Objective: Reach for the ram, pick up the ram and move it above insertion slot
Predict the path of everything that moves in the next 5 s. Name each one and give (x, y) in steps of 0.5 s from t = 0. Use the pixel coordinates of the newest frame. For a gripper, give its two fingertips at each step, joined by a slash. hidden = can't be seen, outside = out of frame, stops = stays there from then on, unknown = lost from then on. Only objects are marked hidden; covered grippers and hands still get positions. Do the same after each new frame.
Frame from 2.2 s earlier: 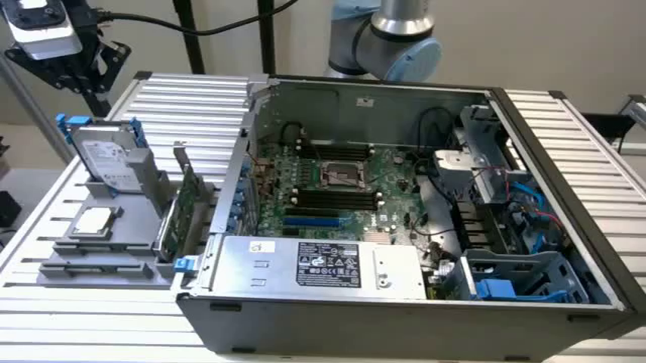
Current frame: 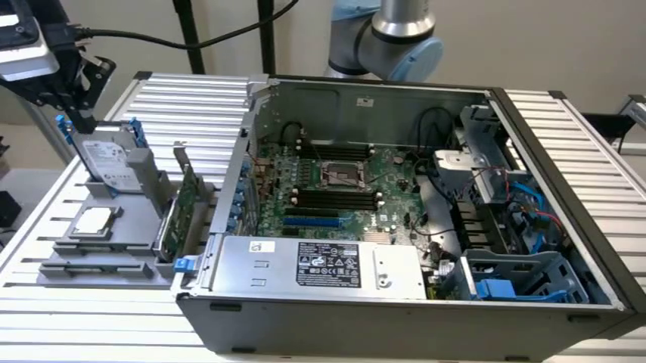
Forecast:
gripper: (89, 129)/(89, 129) (76, 140)/(76, 140) (63, 150)/(62, 150) (49, 160)/(48, 160) (40, 167)/(40, 167) stops

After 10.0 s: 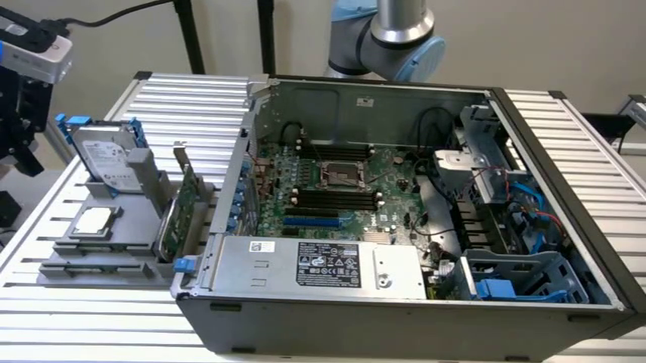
gripper: (33, 170)/(33, 170) (33, 170)/(32, 171) (33, 171)/(32, 171) (32, 171)/(32, 172) (33, 171)/(32, 172) (40, 164)/(24, 180) (43, 164)/(24, 184) (48, 169)/(28, 189) (51, 175)/(33, 195) (56, 181)/(38, 201) (60, 187)/(43, 207)

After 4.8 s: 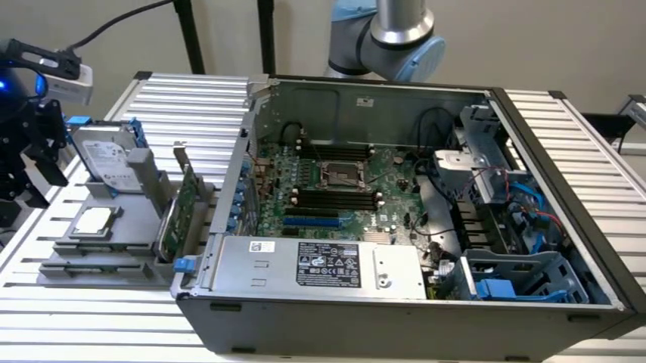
gripper: (59, 184)/(41, 204) (63, 190)/(46, 210) (67, 197)/(50, 217) (70, 204)/(54, 224) (74, 210)/(58, 230) (77, 215)/(62, 235) (80, 219)/(66, 240) (82, 226)/(68, 246) (84, 232)/(70, 252) (85, 238)/(72, 259) (87, 244)/(75, 265)

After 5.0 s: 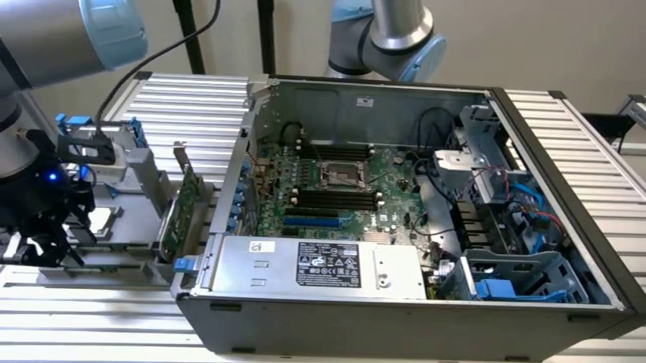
gripper: (87, 244)/(75, 265) (90, 249)/(78, 270) (92, 252)/(81, 273) (96, 256)/(85, 277) (100, 259)/(89, 280) (102, 259)/(92, 280) (103, 259)/(93, 280) (102, 261)/(94, 278) (102, 262)/(95, 277) stops

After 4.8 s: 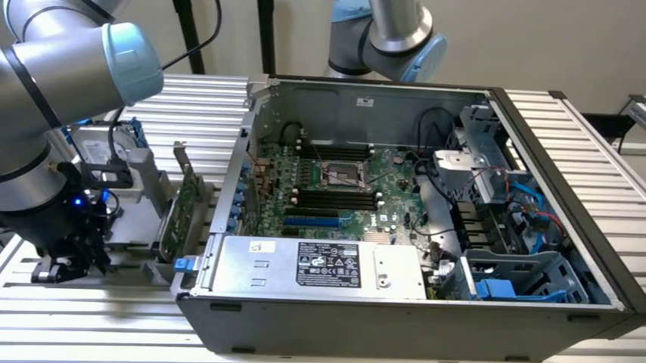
green RAM stick: (96, 269) (96, 269) (96, 269) (96, 269) (96, 269) (95, 268) (95, 267) (90, 262) (83, 254) (76, 246) (69, 237)
gripper: (101, 265)/(97, 274) (102, 264)/(98, 273) (102, 264)/(98, 273) (101, 267)/(99, 270) (101, 267)/(99, 270) (101, 267)/(99, 269) (99, 266)/(98, 268) (95, 261)/(94, 263) (88, 253)/(87, 255) (81, 243)/(79, 246) (74, 233)/(73, 236)

